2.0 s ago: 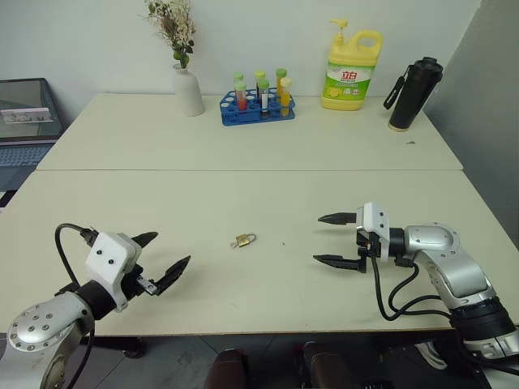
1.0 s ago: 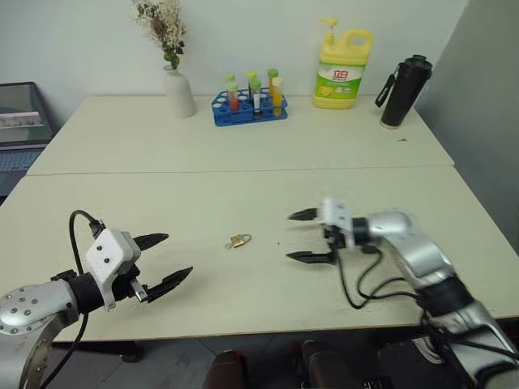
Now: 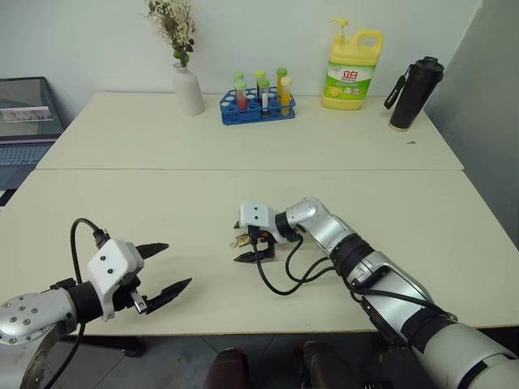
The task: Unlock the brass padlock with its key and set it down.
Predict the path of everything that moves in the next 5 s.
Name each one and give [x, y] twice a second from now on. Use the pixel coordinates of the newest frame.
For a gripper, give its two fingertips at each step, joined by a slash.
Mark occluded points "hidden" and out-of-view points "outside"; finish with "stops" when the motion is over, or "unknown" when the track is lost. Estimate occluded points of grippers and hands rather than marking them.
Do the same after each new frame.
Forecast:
brass padlock: [245, 239] [251, 239] [281, 233] [286, 235] [284, 234] [294, 235] [307, 229] [302, 209] [294, 205] stops
small silver key: [234, 244] [240, 241] [271, 233] [274, 236] [272, 235] [282, 234] [294, 227] [289, 207] [281, 204] stops
left gripper: [170, 245]/[192, 278] [177, 243]/[199, 277] [196, 233]/[217, 265] [224, 237]/[240, 274] [226, 240]/[242, 276] [230, 234]/[246, 269] [245, 214]/[260, 249] [262, 194]/[275, 229] [273, 188]/[282, 217] [278, 199]/[283, 213] [282, 204]/[283, 206]
right gripper: [234, 228]/[234, 260] [241, 234]/[240, 246] [272, 227]/[271, 238] [286, 224]/[278, 249] [284, 219]/[277, 243] [287, 228]/[284, 240] [301, 221]/[299, 232] [297, 201]/[296, 213] [289, 197]/[289, 210] stops

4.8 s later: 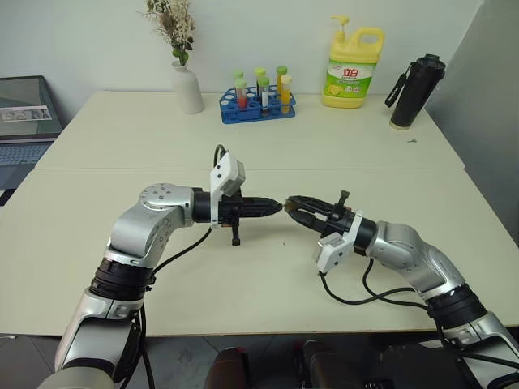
brass padlock: [293, 207] [295, 203] [293, 209] [291, 215] stops
left gripper: [281, 205]/[282, 207] [284, 202]/[285, 204] [276, 196]/[280, 206] [268, 190]/[275, 207] [267, 195]/[277, 213] [278, 201]/[287, 217] [284, 207]/[292, 217] stops
right gripper: [288, 199]/[287, 211] [291, 195]/[289, 208] [289, 201]/[288, 215] [286, 207]/[286, 221] [285, 208]/[285, 223] [284, 209]/[285, 224] [284, 209]/[285, 224] [290, 200]/[286, 226] [302, 210]/[298, 227] [300, 214]/[300, 220] [294, 208]/[295, 212]

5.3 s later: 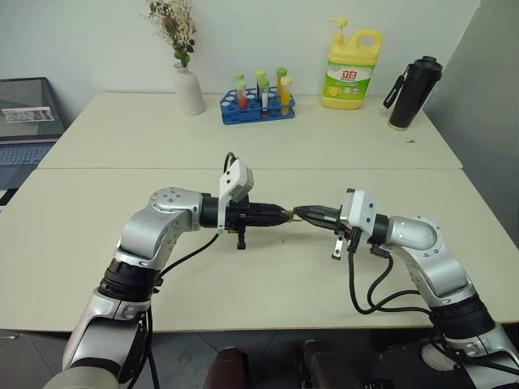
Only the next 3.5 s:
brass padlock: [291, 216] [292, 218] [293, 221] [293, 221] [293, 222] [292, 224] [293, 235] [294, 246]
left gripper: [285, 210]/[289, 218] [287, 211]/[290, 220] [288, 214]/[290, 223] [288, 215]/[290, 224] [288, 215]/[290, 224] [286, 215]/[289, 224] [288, 227]/[292, 233] [289, 240]/[295, 242]
right gripper: [294, 208]/[294, 211] [298, 211]/[298, 214] [299, 215]/[299, 219] [299, 220]/[299, 223] [299, 222]/[300, 225] [301, 224]/[303, 229] [311, 231]/[311, 254] [321, 238]/[318, 280]

